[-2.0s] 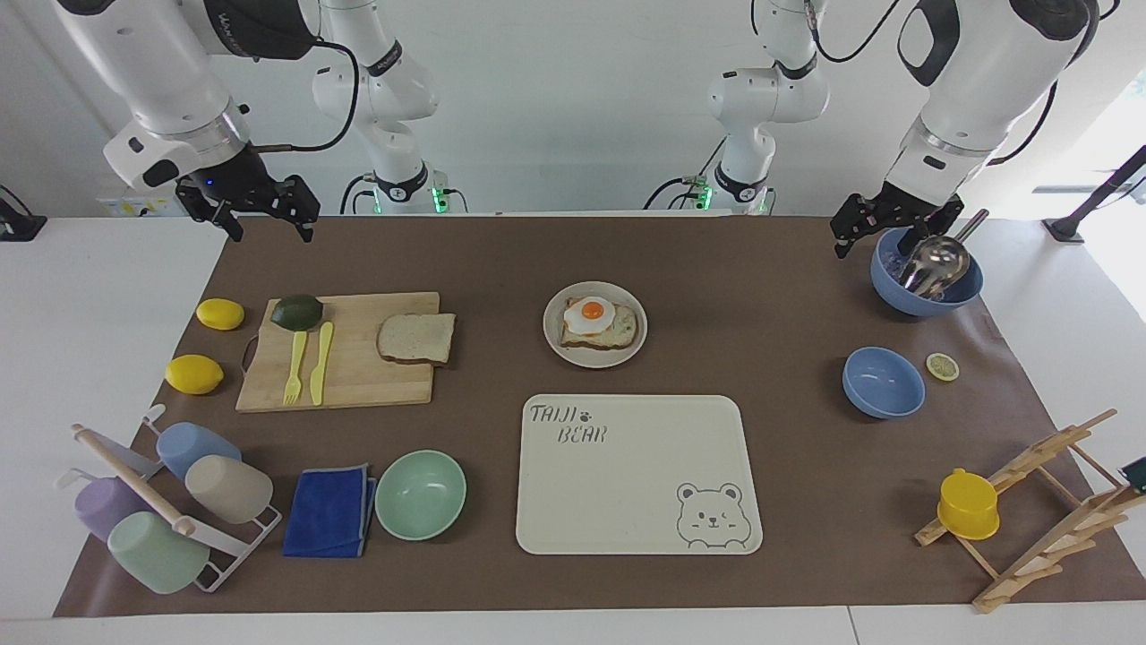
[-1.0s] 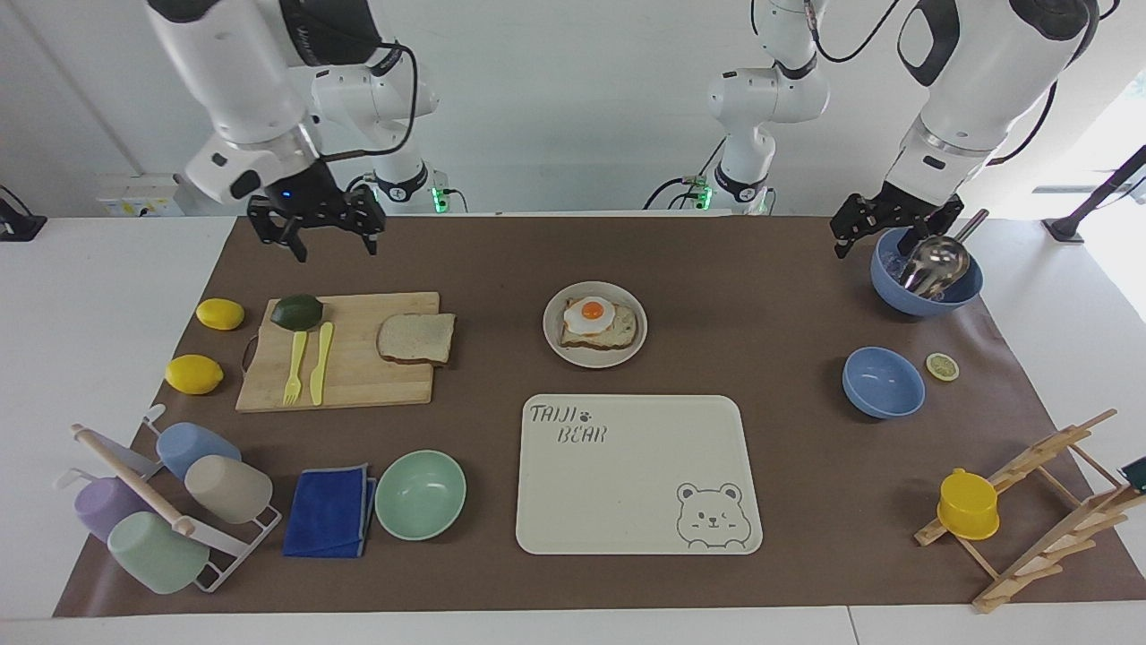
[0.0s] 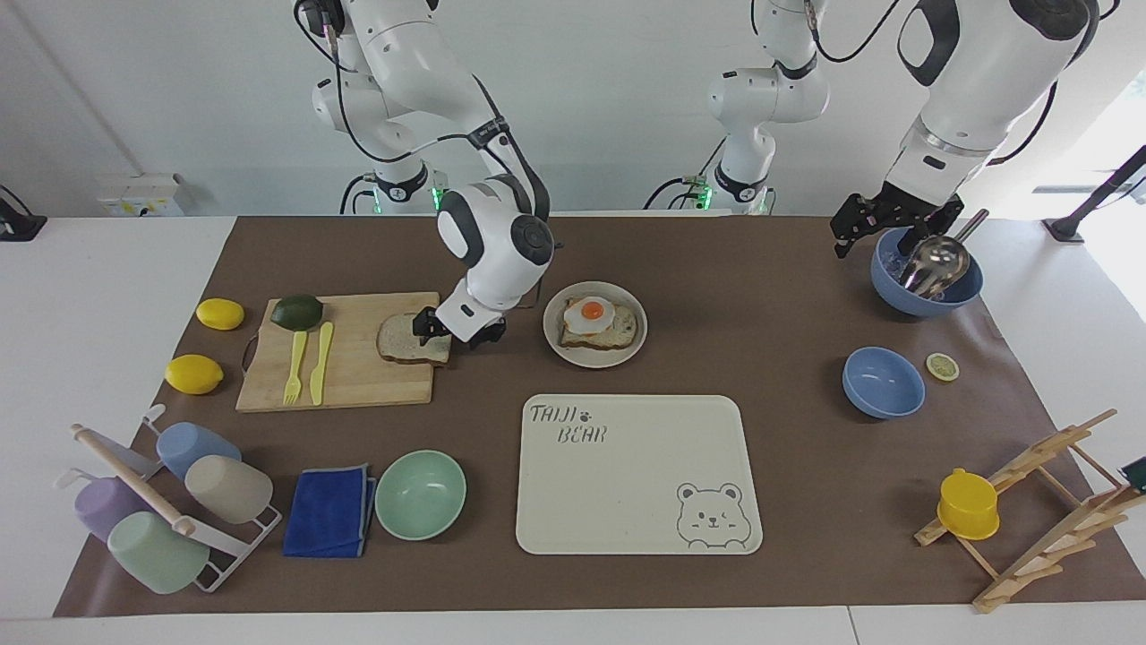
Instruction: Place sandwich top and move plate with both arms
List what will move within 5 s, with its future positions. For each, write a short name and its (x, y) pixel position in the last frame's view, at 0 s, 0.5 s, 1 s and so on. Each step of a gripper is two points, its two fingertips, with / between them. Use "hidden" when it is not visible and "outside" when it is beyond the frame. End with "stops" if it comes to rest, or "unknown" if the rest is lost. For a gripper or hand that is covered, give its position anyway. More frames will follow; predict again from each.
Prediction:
plain bread slice: (415, 339) (415, 339) (414, 339) (410, 339) (436, 331) (528, 311) (580, 310) (585, 313) stops
robot's left gripper: (843, 253)/(902, 249) (843, 253)/(902, 249) (843, 253)/(902, 249) (843, 253)/(902, 249) (843, 253)/(902, 249) (843, 253)/(902, 249) (843, 253)/(902, 249) (843, 253)/(902, 249) (826, 254)/(885, 252) (703, 277)/(751, 278) (632, 305)/(671, 303)
robot's right gripper: (423, 342)/(469, 346) (417, 342)/(462, 347) (415, 341)/(453, 345) (422, 341)/(445, 344) (442, 337)/(448, 338) (558, 292)/(562, 292) (598, 296)/(601, 296) (602, 297)/(626, 295) (524, 301)/(574, 302) (345, 252)/(408, 254) (307, 257)/(369, 257)

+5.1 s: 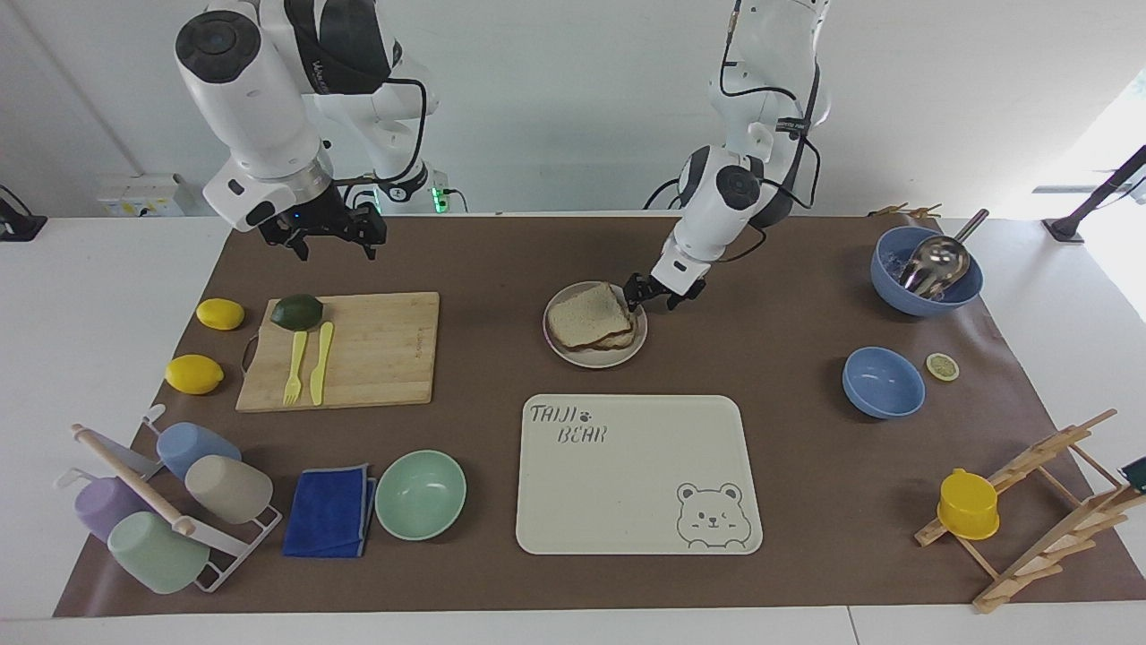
plain bread slice: (589, 317) (589, 317) (589, 317) (590, 318) (593, 320) (594, 322) (592, 324) (595, 328) (601, 331) (609, 346) (628, 389)
round white plate: (595, 324) (595, 324) (596, 322) (599, 323) (603, 325) (605, 328) (603, 329) (607, 330) (615, 331) (622, 346) (640, 391)
bread slice with fried egg: (598, 324) (598, 324) (600, 324) (602, 324) (606, 325) (608, 328) (606, 329) (610, 331) (617, 333) (625, 349) (643, 394)
robot's left gripper: (632, 309)/(668, 307) (632, 316)/(654, 314) (637, 317)/(641, 317) (639, 318)/(643, 317) (645, 318)/(648, 318) (648, 320)/(651, 319) (645, 320)/(649, 320) (657, 322)/(661, 322) (656, 321)/(659, 321) (669, 329)/(673, 330) (690, 380)/(693, 381)
robot's right gripper: (307, 255)/(369, 255) (288, 241)/(351, 242) (270, 247)/(334, 248) (262, 247)/(326, 247) (237, 248)/(300, 250) (244, 249)/(307, 250) stops

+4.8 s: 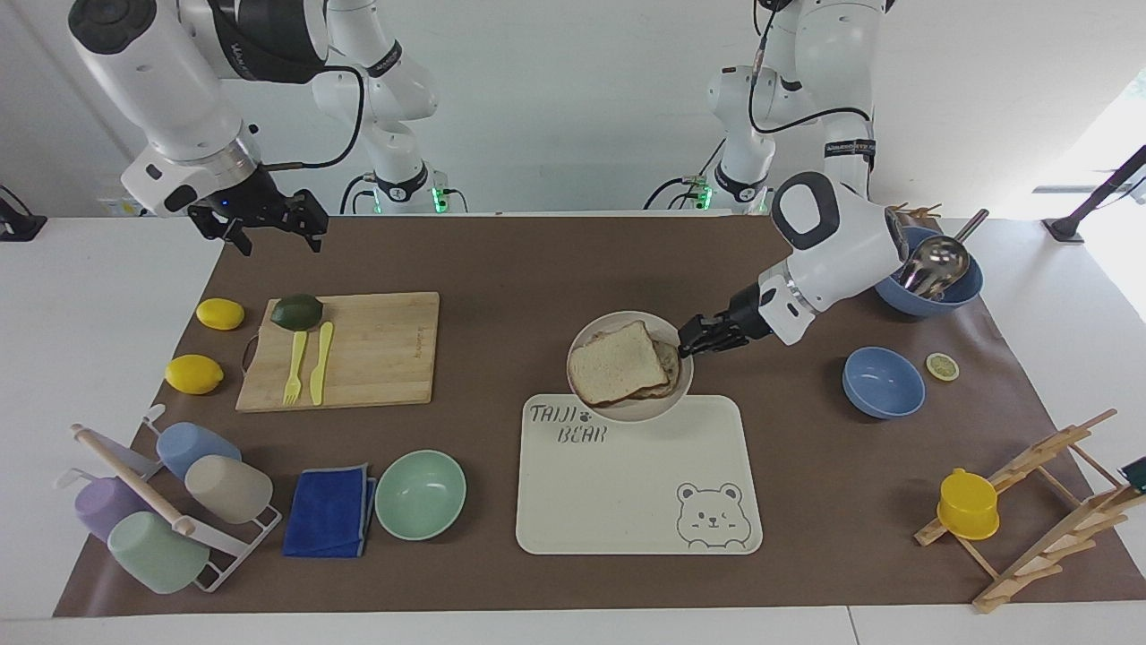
plain bread slice: (618, 364) (643, 428) (642, 450) (626, 454) stops
round white plate: (630, 366) (654, 428) (654, 451) (639, 456) (630, 460) stops
bread slice with fried egg: (634, 369) (658, 430) (658, 452) (643, 455) (634, 459) stops
robot's left gripper: (681, 357)/(684, 357) (707, 414)/(710, 415) (704, 436)/(707, 436) (687, 438)/(690, 438) (680, 436)/(703, 437) (679, 433)/(713, 436) (742, 405)/(784, 412) (833, 318)/(889, 318) (834, 251)/(890, 247) (821, 257)/(877, 254) (829, 249)/(887, 246)
robot's right gripper: (250, 250)/(314, 247) (250, 250)/(315, 247) (254, 250)/(318, 247) (257, 250)/(322, 246) (257, 250)/(322, 246) (259, 250)/(324, 246) (260, 249)/(324, 245) (262, 248)/(327, 244) (264, 247)/(328, 243) (266, 244)/(331, 240) (270, 237)/(335, 232)

